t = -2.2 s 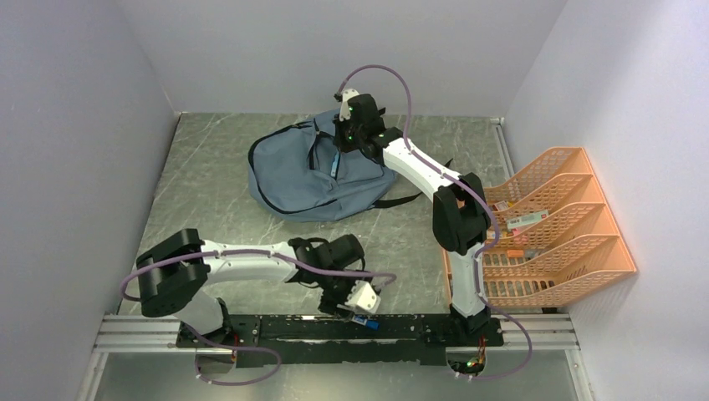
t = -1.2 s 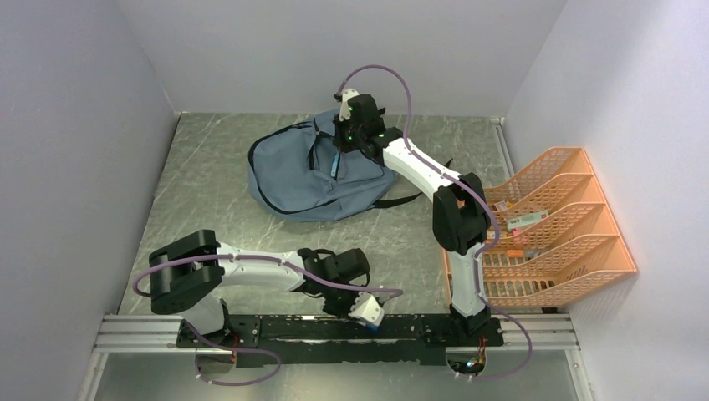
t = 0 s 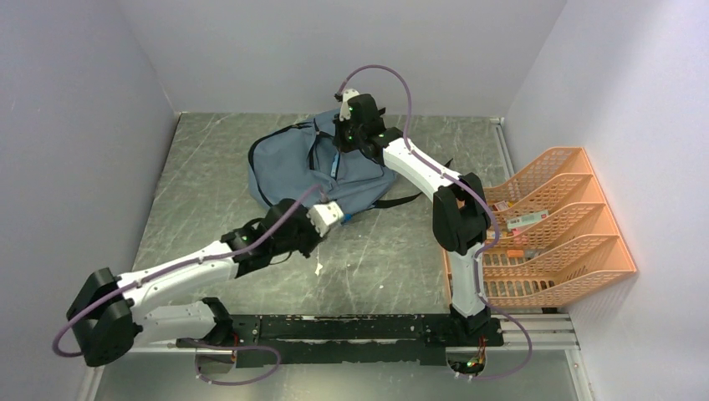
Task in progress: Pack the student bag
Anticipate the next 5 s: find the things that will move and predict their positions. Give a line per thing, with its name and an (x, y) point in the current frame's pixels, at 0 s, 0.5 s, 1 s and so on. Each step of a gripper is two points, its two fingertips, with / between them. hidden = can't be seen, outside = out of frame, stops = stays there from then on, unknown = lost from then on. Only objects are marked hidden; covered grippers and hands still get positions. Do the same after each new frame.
white marker with blue cap: (336, 225) (315, 163) (318, 170) (323, 166) (328, 150) hidden hidden hidden hidden hidden hidden
robot's left gripper: (324, 232)/(326, 235) (315, 169)/(318, 169) (318, 175)/(321, 174) (324, 171)/(327, 171) (330, 153)/(332, 152) (332, 154)/(342, 148) (314, 152)/(324, 147) (296, 165)/(310, 161) (310, 157)/(313, 156) (316, 153)/(318, 152) (309, 153)/(312, 152)
robot's right gripper: (334, 142)/(334, 142) (334, 142)/(334, 142) (334, 142)/(335, 142) (335, 141)/(335, 141) (335, 142)/(335, 142) (334, 142)/(334, 142) (334, 143)/(334, 143) (330, 145)/(330, 145) (325, 152)/(326, 152) (319, 155)/(322, 154) (322, 146)/(329, 144)

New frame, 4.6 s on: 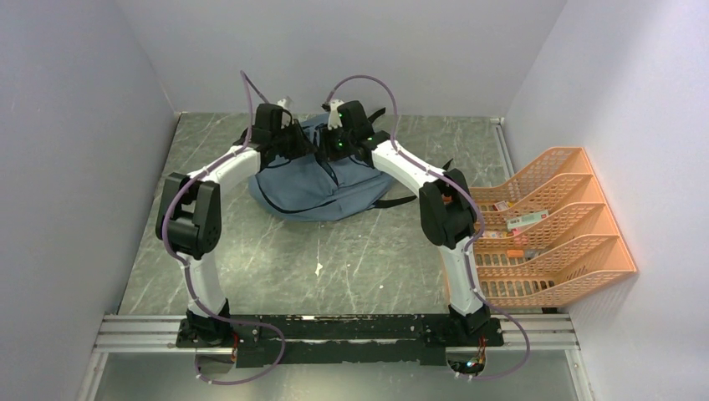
robot's left gripper: (315, 151)/(317, 150) (309, 153)/(312, 152) (313, 152)/(316, 151) (314, 151)/(316, 150) (315, 151)/(317, 151) (315, 152)/(317, 151) (314, 153)/(317, 151) (304, 152)/(312, 148) (301, 137)/(312, 127) (307, 134)/(317, 123) (310, 131)/(319, 120)
robot's right gripper: (317, 156)/(322, 154) (325, 133)/(334, 132) (322, 118)/(333, 123) (317, 123)/(326, 129) (313, 122)/(321, 128) (311, 125)/(314, 127) (315, 125)/(316, 125) (322, 128)/(322, 128) (321, 132)/(321, 132) (322, 130)/(322, 130) (323, 120)/(323, 120)

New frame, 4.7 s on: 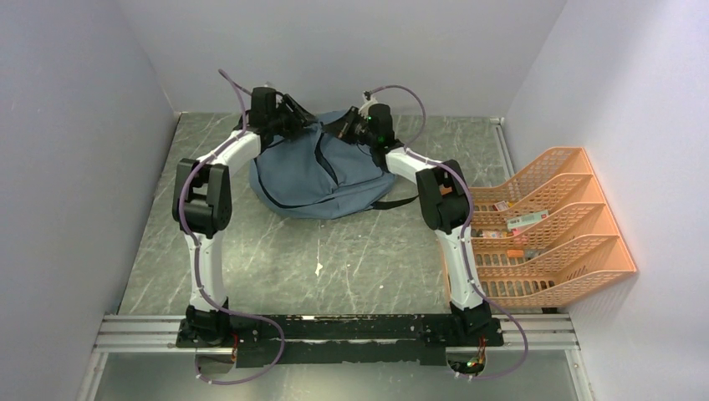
robot's left gripper: (310, 131)/(320, 120) (308, 125)/(317, 113) (311, 125)/(318, 113) (320, 131)/(325, 119) (324, 131)/(328, 122) (327, 130)/(328, 126) (326, 129)/(326, 129) (322, 135)/(322, 135) (316, 127)/(316, 127) (306, 119)/(306, 119) (300, 120)/(300, 120)
robot's right gripper: (324, 128)/(324, 128) (323, 117)/(323, 118) (323, 118)/(323, 118) (323, 120)/(323, 120) (325, 125)/(326, 125) (326, 126)/(326, 126) (326, 133)/(326, 133) (324, 140)/(324, 140) (317, 127)/(317, 127) (306, 129)/(306, 129) (305, 156)/(305, 156)

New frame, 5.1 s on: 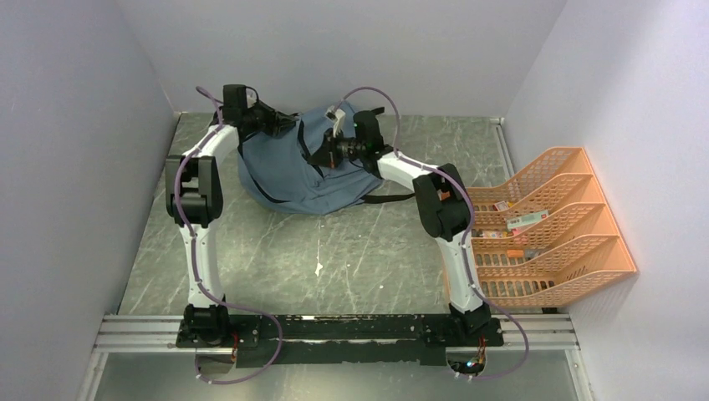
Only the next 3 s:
robot's left gripper: (298, 120)/(298, 120) (296, 122)/(296, 122) (290, 126)/(292, 117) (246, 102)/(264, 85) (236, 132)/(267, 130) (216, 187)/(249, 180) (219, 188)/(250, 181)
robot's right gripper: (308, 161)/(308, 161) (320, 177)/(320, 177) (323, 182)/(323, 182) (335, 158)/(343, 156) (381, 148)/(407, 148) (414, 161)/(449, 166) (408, 169)/(443, 171)

